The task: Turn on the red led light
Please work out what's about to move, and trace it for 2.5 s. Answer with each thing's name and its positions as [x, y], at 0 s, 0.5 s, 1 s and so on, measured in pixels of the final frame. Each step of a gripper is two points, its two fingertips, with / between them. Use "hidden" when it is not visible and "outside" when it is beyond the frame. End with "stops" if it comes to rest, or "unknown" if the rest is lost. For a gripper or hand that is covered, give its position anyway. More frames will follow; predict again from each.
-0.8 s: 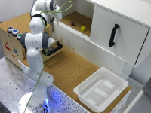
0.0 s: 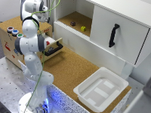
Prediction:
gripper: [43, 21]/[34, 19] [31, 20]/[21, 20] [20, 20]/[10, 20] [14, 20]/[8, 21] [10, 22]/[10, 23] [11, 24]/[11, 24]

